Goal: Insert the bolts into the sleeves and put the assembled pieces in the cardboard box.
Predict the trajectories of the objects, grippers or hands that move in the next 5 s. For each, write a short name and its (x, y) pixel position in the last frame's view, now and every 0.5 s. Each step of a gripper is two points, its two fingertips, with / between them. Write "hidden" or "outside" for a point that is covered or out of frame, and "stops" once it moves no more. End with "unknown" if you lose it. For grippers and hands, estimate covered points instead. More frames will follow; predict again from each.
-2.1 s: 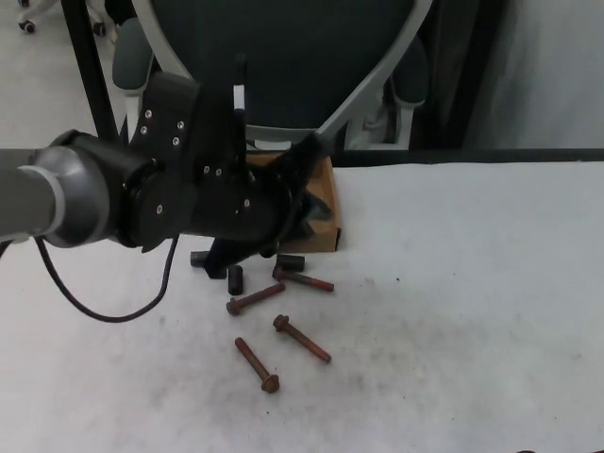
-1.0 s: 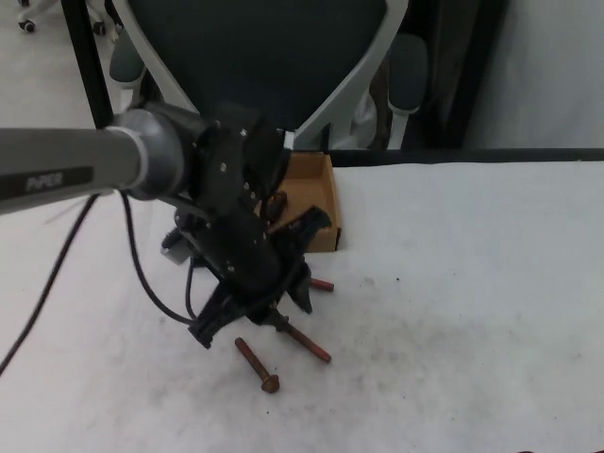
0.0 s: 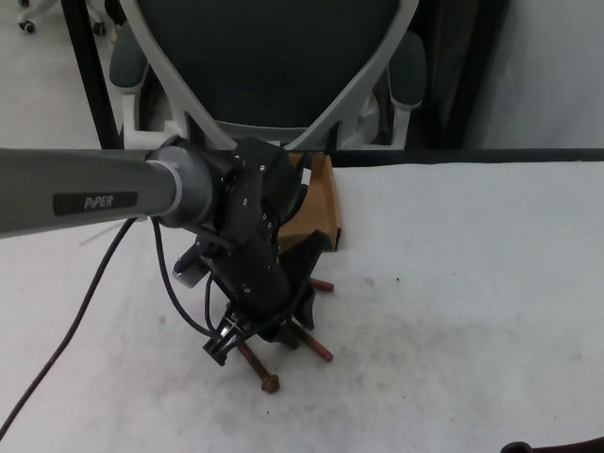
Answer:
rusty bolt: (303, 336) (293, 314) (280, 272) (262, 244) (238, 232) (227, 241) (244, 268) (248, 273) (249, 274) (248, 267) (249, 260)
black sleeve: (516, 450) (514, 450) hidden (401, 451) (367, 428) (310, 388) (277, 363) (281, 329) (278, 313) (276, 311) (273, 315)
left gripper: (312, 328)/(295, 347) (298, 310)/(289, 318) (286, 264)/(275, 270) (264, 232)/(254, 238) (233, 218)/(233, 226) (220, 226)/(233, 234) (238, 254)/(254, 260) (244, 259)/(261, 265) (245, 259)/(262, 265) (244, 252)/(261, 257) (245, 245)/(262, 250)
right gripper: outside outside outside outside (334, 437)/(354, 412) (298, 412)/(318, 387) (266, 386)/(285, 362) (270, 351)/(290, 326) (265, 334)/(287, 308) (263, 333)/(285, 307) (261, 337)/(282, 310)

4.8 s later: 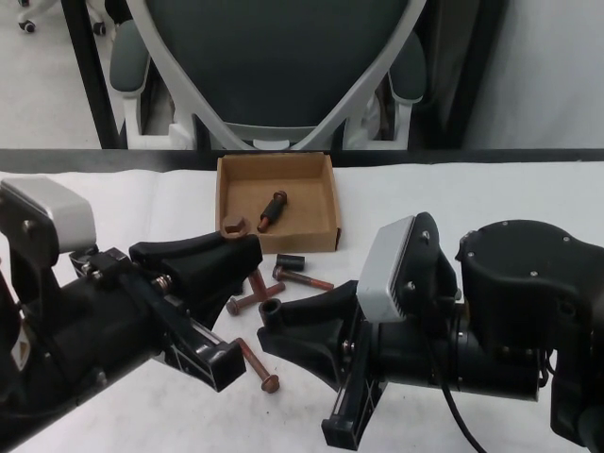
rusty bolt: (246, 259) (253, 263) (256, 266) (255, 264) (257, 272) (259, 281) (261, 309) (291, 265) (306, 235) (289, 222) (285, 193)
black sleeve: (273, 315) (273, 315) (274, 314) (275, 313) (268, 313) (266, 306) (260, 299) (284, 252) (299, 223) (282, 211) (280, 185)
left gripper: (243, 243)/(260, 248) (248, 248)/(265, 253) (250, 250)/(267, 256) (249, 249)/(266, 255) (251, 257)/(269, 263) (254, 264)/(271, 270) (235, 258)/(279, 274) (193, 243)/(238, 252) (191, 270)/(231, 278) (192, 284)/(230, 298) (204, 290)/(236, 318)
right gripper: (261, 338)/(282, 311) (261, 336)/(282, 309) (262, 335)/(283, 308) (263, 335)/(284, 307) (257, 336)/(278, 308) (254, 327)/(276, 298) (248, 318)/(270, 290) (273, 271)/(290, 248) (288, 240)/(305, 222) (273, 225)/(290, 209) (269, 194)/(287, 180)

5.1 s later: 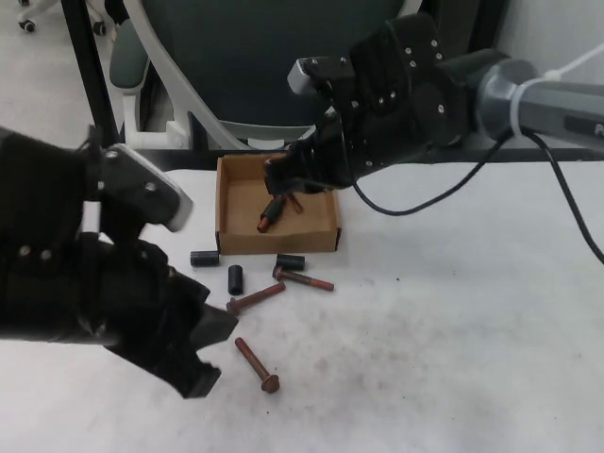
rusty bolt: (285, 187) (296, 196) (305, 201) (306, 208) (305, 211) stops
black sleeve: (280, 178) (292, 188) (301, 194) (302, 203) (300, 208) stops
left gripper: (208, 292)/(237, 322) (227, 290)/(240, 337) (231, 292)/(239, 343) (237, 324)/(221, 362) (245, 345)/(213, 379) (258, 336)/(226, 369) (274, 354)/(243, 387) (277, 359)/(247, 389) (269, 362)/(250, 380) (265, 359)/(255, 369) (282, 323)/(276, 334)
right gripper: (269, 187)/(287, 174) (281, 196)/(298, 183) (293, 201)/(307, 189) (292, 205)/(309, 193) (288, 210)/(312, 191) (304, 204)/(327, 185) (318, 236)/(339, 217) (324, 283)/(342, 262) (343, 285)/(361, 264) (357, 279)/(377, 259) (366, 295)/(388, 272)

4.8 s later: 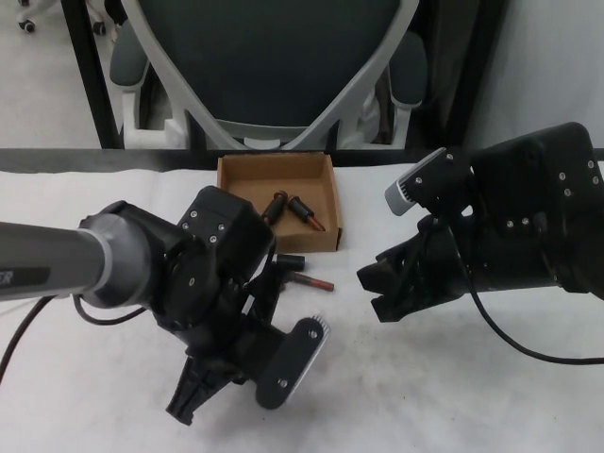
rusty bolt: hidden (293, 279) (251, 257) (162, 300) (139, 346) (134, 362) (133, 370) (133, 370) (133, 370) (134, 342) (162, 285)
black sleeve: hidden hidden (235, 280) (235, 280) (235, 280) (235, 280) (235, 280) (235, 280) (238, 275) (245, 207) (284, 155)
left gripper: (267, 354)/(260, 363) (304, 277)/(300, 290) (261, 243)/(265, 259) (161, 296)/(176, 312) (138, 341)/(153, 358) (133, 357)/(148, 374) (132, 364)/(147, 381) (132, 364)/(147, 381) (132, 364)/(147, 381) (132, 337)/(149, 353) (160, 280)/(176, 296)
right gripper: (359, 278)/(378, 258) (377, 319)/(402, 294) (364, 247)/(394, 224) (292, 208)/(321, 190) (230, 249)/(260, 242) (218, 276)/(251, 267) (219, 294)/(252, 283) (219, 295)/(249, 286) (230, 285)/(246, 281) (237, 214)/(254, 212) (274, 161)/(291, 155)

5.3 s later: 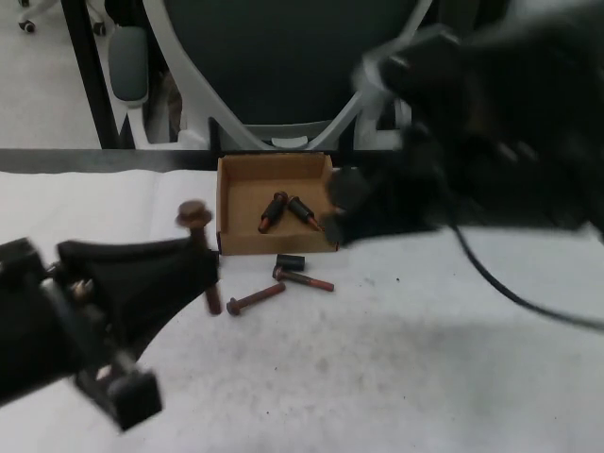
rusty bolt: (203, 255) (258, 218) (282, 217) (289, 216) (291, 224) (293, 232) (295, 232) (297, 231) (299, 234) (302, 239) (319, 260)
black sleeve: (343, 184) (364, 280) (340, 316) (327, 308) (323, 301) (322, 302) (322, 301) (322, 300) (320, 297) (318, 293) (324, 280)
left gripper: (202, 249)/(217, 265) (258, 212)/(273, 224) (279, 212)/(294, 223) (287, 210)/(302, 219) (288, 217)/(302, 226) (288, 225)/(302, 233) (289, 225)/(304, 233) (291, 224)/(306, 233) (293, 228)/(308, 237) (296, 234)/(311, 243) (274, 254)/(295, 264)
right gripper: (329, 193)/(345, 181) (350, 295)/(367, 275) (327, 332)/(344, 308) (315, 327)/(333, 300) (311, 320)/(328, 292) (311, 320)/(328, 293) (311, 319)/(328, 292) (311, 318)/(328, 291) (309, 314)/(327, 287) (306, 310)/(326, 281) (310, 295)/(332, 268)

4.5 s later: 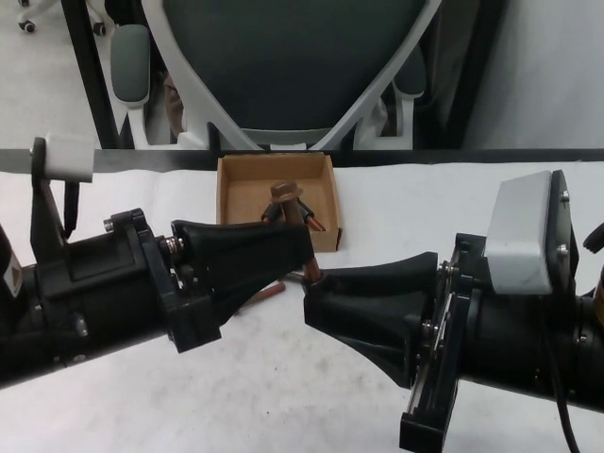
rusty bolt: (302, 239) (319, 260) (335, 282) (394, 239) (348, 218) (313, 192) (302, 181) (301, 199) (311, 223) (307, 229) (303, 233)
black sleeve: (318, 293) (324, 280) (330, 268) (389, 226) (342, 206) (307, 181) (296, 171) (295, 192) (305, 220) (301, 226) (297, 231)
left gripper: (296, 234)/(311, 243) (274, 254)/(295, 264) (252, 274)/(279, 285) (217, 306)/(236, 313) (176, 272)/(216, 287) (192, 258)/(213, 281) (196, 257)/(206, 290) (189, 253)/(184, 286) (184, 245)/(177, 284) (198, 238)/(192, 273) (210, 233)/(204, 264)
right gripper: (306, 310)/(326, 281) (310, 295)/(332, 268) (314, 280)/(338, 254) (375, 232)/(394, 215) (327, 211)/(346, 199) (294, 184)/(312, 173) (285, 175)/(303, 163) (285, 194)/(301, 182) (293, 224)/(308, 209) (300, 236)/(316, 210) (301, 245)/(316, 210)

